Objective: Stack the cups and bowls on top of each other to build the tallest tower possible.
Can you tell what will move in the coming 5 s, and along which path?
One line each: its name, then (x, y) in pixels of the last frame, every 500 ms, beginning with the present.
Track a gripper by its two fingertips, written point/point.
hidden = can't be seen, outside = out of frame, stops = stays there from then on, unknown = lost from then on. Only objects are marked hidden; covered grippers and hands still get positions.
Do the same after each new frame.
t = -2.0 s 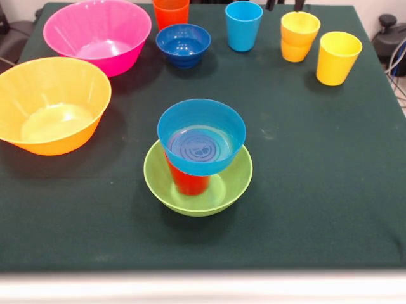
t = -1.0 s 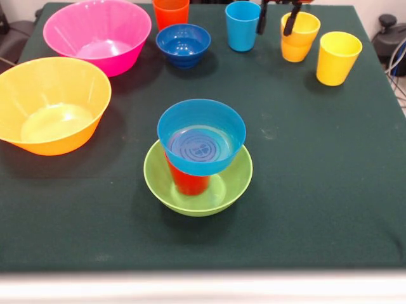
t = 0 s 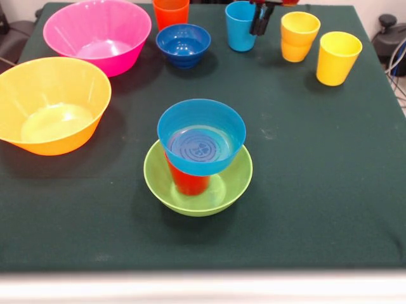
gripper: (258, 36)/(258, 36) (262, 32)/(262, 32) (284, 27)/(262, 25) (292, 28)/(269, 27) (306, 32)/(283, 33) (314, 36)/(293, 38) (305, 25)/(285, 26) (299, 1)/(278, 1) outside (324, 2)/(302, 3) (322, 3)/(301, 4)

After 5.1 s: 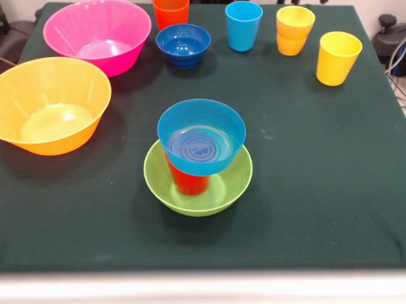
yellow ridged cup: (294, 30) (294, 30) (294, 30) (294, 29) (294, 28) (292, 27) (293, 29) (291, 20) (290, 9) (296, 3) (295, 1)
gripper: (325, 3)/(303, 4) (311, 6)/(291, 6) (298, 10)/(278, 10) (294, 15)/(275, 15) (291, 34)/(273, 34) (277, 41)/(273, 40) (277, 40)/(275, 40) (279, 30)/(279, 30) (269, 16)/(269, 16) (281, 13)/(281, 13) (284, 11)/(284, 11)

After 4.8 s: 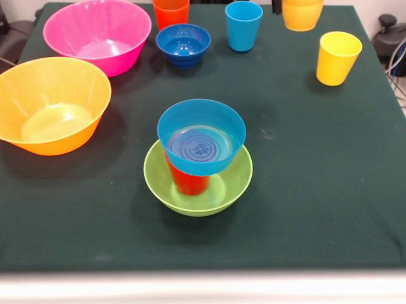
yellow ridged cup: (303, 2) (288, 0) (280, 0) (281, 3) (260, 19) (234, 31) (214, 41) (196, 54) (182, 65) (183, 66) (186, 69)
gripper: (287, 12)/(287, 12) (276, 8)/(276, 8) (264, 5)/(264, 5) (265, 11)/(265, 11) (246, 32)/(246, 32) (213, 49)/(213, 49) (196, 54)/(196, 54) (177, 72)/(177, 72) (164, 84)/(164, 84) (165, 85)/(165, 85) (167, 86)/(167, 86)

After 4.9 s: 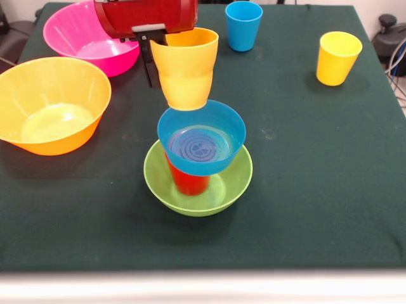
yellow ridged cup: (185, 67) (192, 76) (198, 82) (200, 84) (199, 86) (193, 88) (186, 90) (183, 91) (183, 93) (185, 95) (186, 100)
gripper: (167, 85)/(167, 85) (174, 93)/(174, 93) (181, 100)/(181, 100) (183, 102)/(183, 102) (183, 103)/(183, 103) (178, 106)/(178, 106) (168, 108)/(168, 108) (167, 108)/(167, 108) (166, 109)/(166, 109) (168, 112)/(168, 112) (172, 117)/(172, 117)

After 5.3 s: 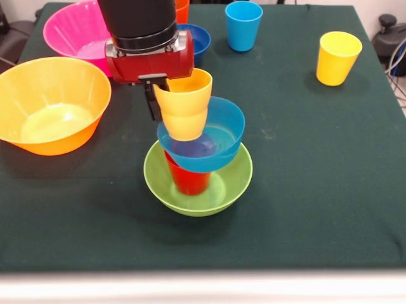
yellow ridged cup: (183, 103) (175, 106) (177, 113) (181, 119) stops
gripper: (167, 120)/(167, 120) (159, 123)/(159, 123) (173, 121)/(143, 125) (171, 122)/(141, 125) (166, 111)/(135, 114) (148, 74)/(113, 76) (144, 58)/(107, 60) (196, 34)/(162, 38) (264, 16)/(235, 21) (285, 21)/(258, 24) (258, 24)/(233, 26)

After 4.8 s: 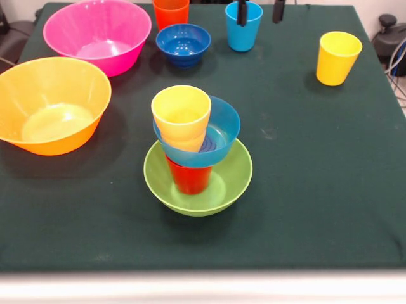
small dark blue bowl: (183, 45) (183, 45) (183, 45) (183, 45) (183, 45) (183, 45) (175, 44) (167, 44) (163, 39) (165, 27) (175, 26)
large pink bowl: (98, 37) (98, 37) (98, 37) (98, 37) (98, 37) (98, 37) (96, 36) (94, 35) (90, 35) (86, 35) (86, 35)
orange cup: (171, 13) (171, 13) (171, 13) (171, 13) (171, 13) (171, 13) (170, 7) (169, 3) stops
gripper: (279, 21)/(253, 24) (248, 25)/(224, 26) (226, 28)/(202, 28) (216, 36)/(194, 35) (220, 44)/(200, 43) (217, 45)/(198, 44) (199, 43)/(198, 43) (195, 42)/(195, 42) (189, 38)/(189, 38) (193, 24)/(193, 24) (208, 22)/(208, 22)

